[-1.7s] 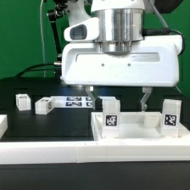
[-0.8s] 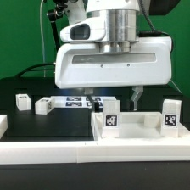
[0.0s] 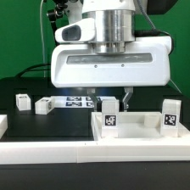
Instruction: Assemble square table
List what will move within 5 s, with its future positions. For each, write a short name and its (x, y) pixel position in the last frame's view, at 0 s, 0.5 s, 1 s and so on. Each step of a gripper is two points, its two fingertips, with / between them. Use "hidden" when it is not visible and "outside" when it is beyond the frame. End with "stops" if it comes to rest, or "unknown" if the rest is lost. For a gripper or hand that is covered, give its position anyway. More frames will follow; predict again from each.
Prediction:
gripper: (102, 111)/(119, 111) (102, 111)/(116, 112) (106, 110)/(114, 113) (107, 109)/(113, 113) (103, 109)/(126, 116) (98, 111)/(130, 115) (97, 112)/(133, 113) (95, 113)/(130, 112) (104, 113)/(119, 112) (101, 112)/(117, 113) (100, 112)/(116, 114)

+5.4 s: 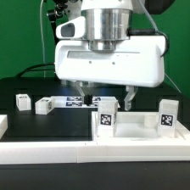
gripper: (91, 107)/(122, 111) (95, 97)/(124, 101) (96, 98)/(124, 102) (100, 97)/(122, 103) (108, 99)/(119, 106) (118, 101)/(122, 109) (123, 105)/(129, 114) (125, 104)/(131, 115) (124, 106)/(130, 118) (119, 111)/(125, 117) (115, 116)/(122, 122)

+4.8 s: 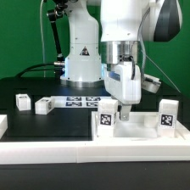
white square tabletop: (137, 129) (137, 128) (137, 128) (135, 128) (131, 127) (120, 125) (114, 124) (114, 122) (115, 121) (111, 119) (106, 118)
white tagged table leg: (107, 118) (109, 118) (110, 117) (110, 117) (109, 117) (114, 117) (123, 114) (133, 110) (143, 106) (143, 101) (140, 98)
white tagged table leg: (168, 118) (169, 117) (170, 116) (169, 116) (166, 115) (157, 109) (150, 104) (142, 99) (133, 94) (119, 92) hidden
gripper: (118, 113)/(125, 119) (112, 118)/(119, 125) (114, 121)/(116, 123) (114, 121)/(115, 122) (106, 120)/(107, 121) (90, 120)/(91, 121) (80, 120)/(82, 121) (77, 121)/(80, 122) (77, 122)/(80, 122) (84, 124)/(87, 124) (86, 126)/(88, 125)

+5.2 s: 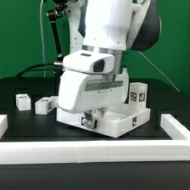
white square tabletop: (104, 118) (91, 117) (109, 121) (111, 121) (125, 123) (129, 125) (134, 126) stops
white tagged table leg: (138, 96) (120, 94) hidden hidden hidden hidden hidden hidden (149, 99) stops
white tagged table leg: hidden (76, 91) (88, 94) (90, 94) (96, 96) (99, 97) (101, 98) stops
gripper: (93, 128)/(95, 127) (97, 129)/(97, 128) (116, 133)/(116, 133) (122, 135)/(122, 134) (136, 138)/(135, 137) (150, 141)/(149, 140) (150, 145)/(145, 137) (147, 129)/(141, 119) (130, 110)/(128, 103) (109, 111)/(122, 106) (105, 106)/(129, 106)

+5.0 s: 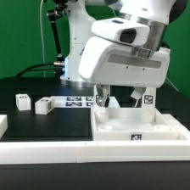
gripper: (105, 106)/(129, 106) (62, 97)/(93, 99) (44, 94)/(76, 99) (33, 94)/(63, 98) (28, 95)/(55, 99) (22, 97)/(46, 99) (23, 97)/(47, 99) (27, 99)/(50, 100) (31, 102)/(53, 103) (32, 106)/(54, 105) (35, 107)/(55, 107)

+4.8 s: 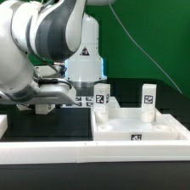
white tagged table leg: (45, 105) (46, 105) (47, 105) (52, 95) (50, 98) (51, 96) (50, 95) (62, 94) (80, 94) (97, 94) (115, 94)
gripper: (34, 107)/(57, 107) (39, 107)/(50, 107) (41, 107)/(51, 107) (45, 97)/(56, 97) (43, 99)/(54, 100) (48, 92)/(60, 93) (45, 91)/(58, 92) (43, 90)/(56, 91) (83, 88)/(98, 88) (89, 89)/(104, 89) (124, 87)/(139, 87)

